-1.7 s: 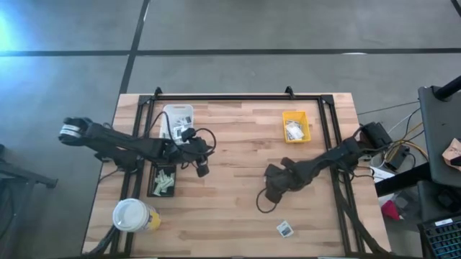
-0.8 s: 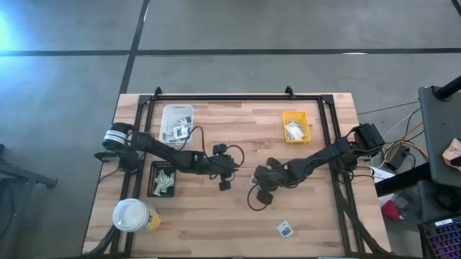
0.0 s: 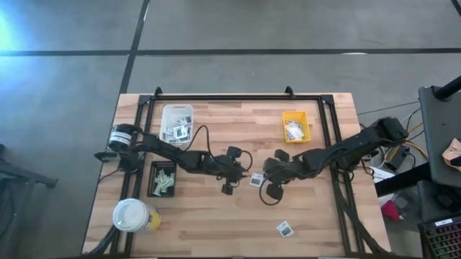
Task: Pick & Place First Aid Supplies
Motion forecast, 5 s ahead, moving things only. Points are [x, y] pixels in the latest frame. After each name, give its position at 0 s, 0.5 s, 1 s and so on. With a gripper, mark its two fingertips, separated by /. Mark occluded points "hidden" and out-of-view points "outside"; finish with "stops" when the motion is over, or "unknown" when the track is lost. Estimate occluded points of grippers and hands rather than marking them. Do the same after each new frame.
white square wipe packet: [256, 180] [256, 180] [256, 180] [256, 179] [255, 178] [255, 178] [255, 179] [255, 180] [255, 180] [255, 181] [266, 173]
robot's left gripper: [248, 172]/[247, 176] [254, 177]/[254, 180] [259, 176]/[259, 176] [253, 173]/[253, 173] [251, 174]/[251, 174] [250, 174]/[250, 174] [250, 175]/[250, 175] [250, 175]/[250, 176] [250, 177]/[250, 177] [250, 171]/[250, 171] [248, 164]/[248, 164]
robot's right gripper: [264, 177]/[264, 176] [264, 177]/[264, 176] [265, 177]/[265, 177] [265, 177]/[265, 177] [268, 188]/[268, 186] [268, 186]/[267, 184] [264, 184]/[261, 180] [259, 181]/[257, 178] [258, 180]/[257, 179] [257, 180]/[257, 180] [268, 173]/[268, 173]

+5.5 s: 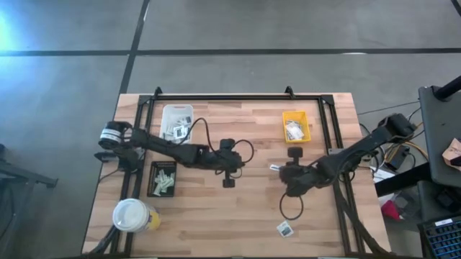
white square wipe packet: [277, 168] [266, 177] [257, 178] [252, 177] [251, 175] [249, 175] [246, 174] hidden hidden hidden hidden
robot's left gripper: [244, 164]/[244, 164] [245, 168]/[245, 168] [246, 171]/[246, 176] [248, 174]/[247, 180] [248, 174]/[248, 180] [248, 177]/[248, 177] [245, 173]/[245, 173] [231, 161]/[231, 161] [199, 132]/[199, 132] [183, 124]/[183, 124] [174, 125]/[174, 125]
robot's right gripper: [280, 169]/[280, 169] [270, 178]/[270, 178] [260, 182]/[260, 182] [254, 180]/[254, 180] [251, 175]/[251, 175] [251, 176]/[251, 176] [253, 176]/[254, 173] [257, 177]/[258, 171] stops

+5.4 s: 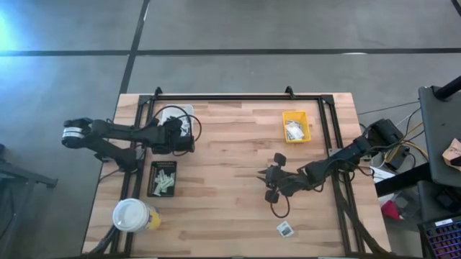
white square wipe packet: [285, 229] [285, 229] [285, 229] [285, 229] [281, 225] [271, 213] [261, 195] [256, 183] [255, 179] stops
robot's left gripper: [173, 124]/[175, 125] [176, 121]/[179, 123] [197, 125]/[200, 128] [207, 135]/[210, 138] [209, 137]/[211, 140] [211, 140]/[213, 144] [219, 148]/[221, 152] [238, 163]/[239, 167] [247, 172]/[247, 176] [248, 176]/[248, 176] [251, 175]/[251, 175]
robot's right gripper: [257, 176]/[258, 173] [261, 188]/[261, 184] [281, 216]/[280, 215] [289, 228]/[289, 228] [286, 231]/[286, 231] [273, 215]/[272, 214] [263, 197]/[263, 197] [257, 185]/[257, 185] [253, 182]/[253, 182] [253, 183]/[253, 183] [262, 183]/[262, 183]

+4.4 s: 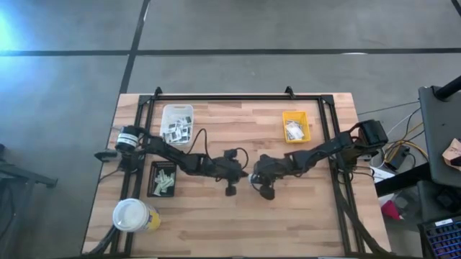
robot's right gripper: [251, 182]/[251, 182] [261, 184]/[261, 184] [268, 180]/[268, 180] [269, 180]/[269, 180] [272, 180]/[272, 180] [267, 187]/[266, 184] [263, 182]/[261, 179] [258, 183]/[257, 181] [258, 179]/[256, 177] stops

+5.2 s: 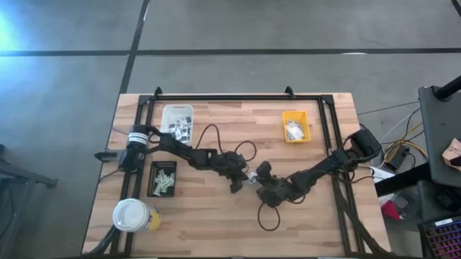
white square wipe packet: [252, 178] [253, 176] [256, 171] [256, 171] [253, 174] [252, 174] [250, 170] [249, 169] [243, 163] hidden hidden
robot's left gripper: [248, 180]/[248, 180] [245, 170]/[245, 170] [242, 169]/[242, 169] [242, 170]/[242, 170] [241, 174]/[241, 174] [244, 172]/[243, 177] [247, 167]/[246, 174] [247, 169]/[247, 169] [244, 167]/[244, 167] [221, 144]/[221, 144] [192, 130]/[192, 130]
robot's right gripper: [256, 177]/[255, 177] [256, 176]/[256, 175] [260, 172]/[260, 171] [262, 169]/[262, 168] [260, 174]/[260, 173] [258, 175]/[258, 174] [254, 172]/[254, 171] [252, 171]/[253, 170] [253, 171]/[254, 167] stops

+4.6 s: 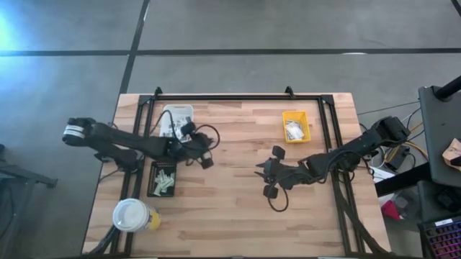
robot's left gripper: [215, 141]/[215, 141] [189, 130]/[189, 130] [181, 130]/[181, 130] [180, 129]/[182, 131] [181, 125]/[184, 128] [188, 132]/[190, 135] [199, 148]/[199, 152] [193, 156]/[193, 160] [190, 161]/[190, 161] [186, 161]/[186, 161] [184, 160]/[184, 160]
robot's right gripper: [255, 172]/[256, 166] [255, 171]/[256, 167] [255, 171]/[256, 167] [255, 171]/[256, 167] [256, 170]/[256, 167] [261, 158]/[262, 156] [268, 141]/[269, 138] [273, 128]/[274, 125] [285, 123]/[287, 121] [293, 123]/[295, 121] [297, 126]/[298, 124]

